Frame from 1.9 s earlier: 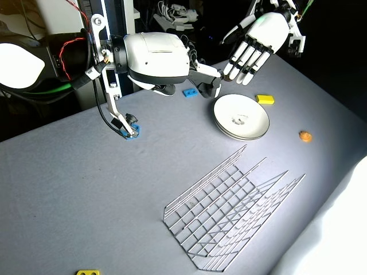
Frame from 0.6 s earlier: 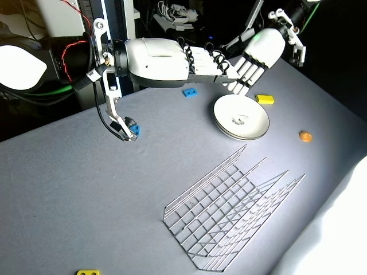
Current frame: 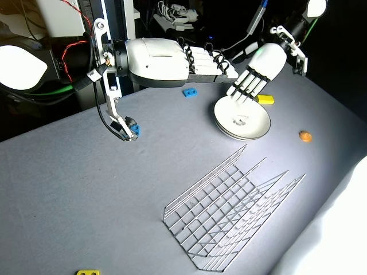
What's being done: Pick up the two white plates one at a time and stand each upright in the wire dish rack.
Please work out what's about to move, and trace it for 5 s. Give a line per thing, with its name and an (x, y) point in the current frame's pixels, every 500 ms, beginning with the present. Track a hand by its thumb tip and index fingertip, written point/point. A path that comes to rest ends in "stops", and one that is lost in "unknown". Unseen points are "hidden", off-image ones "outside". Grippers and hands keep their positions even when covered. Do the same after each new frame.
white plate with dark rim: (243, 117) (242, 116) (241, 116) (241, 116) (241, 116) (240, 117) (233, 118) stops
left robot hand: (178, 77)/(235, 72) (178, 77)/(235, 72) (179, 78)/(235, 73) (189, 86)/(242, 80) (189, 87)/(239, 81) (183, 92)/(233, 84) (165, 106)/(230, 84) (174, 122)/(234, 102) (190, 126)/(244, 112) (198, 128)/(249, 114) (207, 129)/(255, 117)
right robot hand: (232, 61)/(228, 94) (232, 61)/(230, 94) (235, 61)/(233, 96) (242, 71)/(243, 105) (244, 72)/(244, 106) (240, 74)/(240, 108) (230, 78)/(228, 110) (224, 80)/(223, 113) stops

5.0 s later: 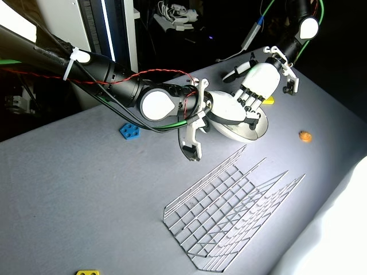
white plate with dark rim: (232, 119) (235, 118) (235, 113) (234, 105) (233, 98) (232, 90) (234, 85) (249, 112) (247, 141) (248, 153) (249, 166)
left robot hand: (208, 129)/(255, 117) (217, 127)/(249, 117) (221, 118)/(248, 108) (222, 106)/(247, 99) (221, 94)/(247, 91) (221, 82)/(246, 83) (221, 78)/(248, 80) (235, 97)/(265, 100) (232, 123)/(265, 129) (234, 130)/(268, 140) (236, 137)/(271, 151)
right robot hand: (224, 80)/(224, 113) (224, 79)/(225, 112) (230, 69)/(239, 100) (237, 58)/(249, 92) (245, 48)/(257, 86) (252, 38)/(265, 80) (256, 34)/(267, 83) (256, 34)/(267, 83) (245, 41)/(261, 80) (240, 48)/(251, 86) (234, 55)/(242, 91)

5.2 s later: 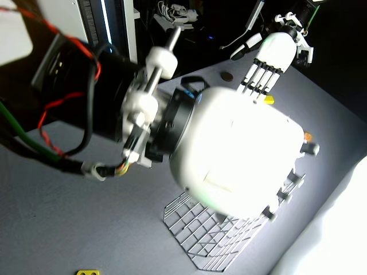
white plate with dark rim: (249, 171) (249, 178) (248, 182) (245, 191) (241, 204) (239, 208) (238, 209) (236, 211) (232, 212) stops
left robot hand: (237, 140)/(272, 156) (237, 148)/(274, 164) (236, 151)/(272, 168) (235, 162)/(269, 178) (234, 178)/(265, 193) (232, 183)/(263, 197) (230, 185)/(260, 199) (228, 187)/(258, 201) (226, 187)/(255, 201) (225, 187)/(254, 201) (234, 181)/(265, 202)
right robot hand: (232, 58)/(238, 93) (233, 62)/(241, 100) (235, 63)/(244, 101) (235, 64)/(244, 101) (237, 65)/(246, 101) (238, 67)/(247, 104) (239, 70)/(249, 106) (240, 72)/(251, 109) stops

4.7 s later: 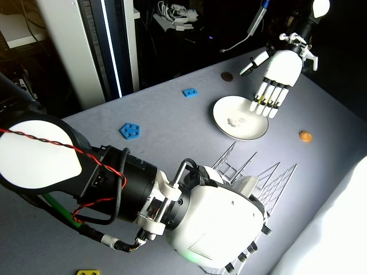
white plate with dark rim: (241, 119) (241, 119) (241, 119) (241, 119) (241, 119) (242, 118) (246, 116) (249, 116) stops
left robot hand: (225, 187)/(255, 202) (239, 177)/(272, 202) (257, 162)/(308, 200) (272, 138)/(354, 155) (253, 107)/(339, 82) (220, 112)/(290, 95) (215, 113)/(276, 95) (209, 117)/(263, 102) (210, 118)/(259, 107) (215, 117)/(262, 109) (222, 117)/(263, 111)

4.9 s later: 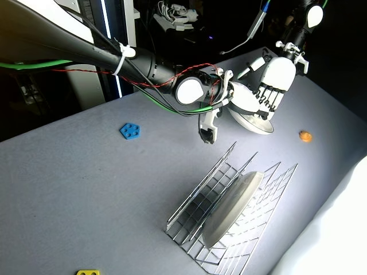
white plate with dark rim: (250, 116) (250, 116) (251, 112) (247, 113) (244, 109) (242, 109) (249, 101) (254, 100) (257, 102) (256, 109) (252, 118)
left robot hand: (221, 116)/(264, 110) (228, 120)/(259, 113) (231, 112)/(256, 109) (231, 112)/(256, 109) (233, 102)/(256, 103) (232, 99)/(254, 104) (239, 88)/(262, 98) (243, 87)/(267, 96) (246, 88)/(270, 96) (244, 93)/(270, 101) (241, 101)/(267, 109)
right robot hand: (237, 77)/(250, 113) (237, 78)/(251, 113) (239, 76)/(253, 112) (248, 73)/(265, 115) (257, 64)/(267, 109) (262, 61)/(272, 106) (263, 61)/(274, 105) (263, 62)/(273, 105) (262, 62)/(273, 105) (260, 63)/(273, 106) (259, 64)/(272, 106)

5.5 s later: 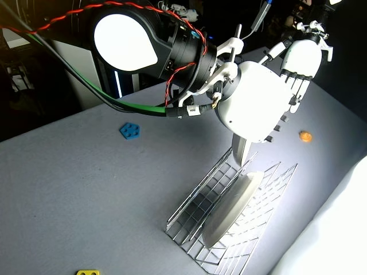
white plate with dark rim: (232, 210) (232, 210) (233, 210) (233, 210) (237, 213) (237, 213) (237, 213) (241, 217) (243, 220) stops
white plate with dark rim: (248, 127) (247, 135) (251, 134) (252, 139) (259, 142) (257, 144) (260, 150) (255, 160) (250, 167) (245, 172) (241, 176)
wire dish rack: (230, 210) (230, 210) (230, 210) (230, 210) (237, 214) stops
left robot hand: (237, 109)/(263, 117) (236, 117)/(262, 125) (241, 117)/(267, 125) (241, 121)/(268, 130) (247, 123)/(275, 132) (248, 125)/(275, 136) (252, 127)/(279, 141) (249, 136)/(274, 152) (246, 143)/(270, 160) (242, 147)/(264, 164) (237, 151)/(259, 168)
right robot hand: (257, 65)/(271, 106) (254, 69)/(270, 106) stops

